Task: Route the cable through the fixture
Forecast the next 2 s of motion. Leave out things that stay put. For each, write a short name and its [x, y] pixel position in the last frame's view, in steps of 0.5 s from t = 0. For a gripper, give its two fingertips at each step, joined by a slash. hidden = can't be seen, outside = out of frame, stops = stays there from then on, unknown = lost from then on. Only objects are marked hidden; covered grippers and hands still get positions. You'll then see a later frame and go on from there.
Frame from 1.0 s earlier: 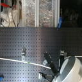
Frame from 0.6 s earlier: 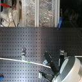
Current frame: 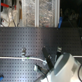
white cable with green mark: [41, 60] [40, 56] [40, 54] [39, 51] [39, 49]
robot's right gripper: [51, 67]/[52, 66] [46, 62]/[47, 61] [46, 59]/[47, 59] [44, 56]/[45, 56] [44, 53]/[44, 53]

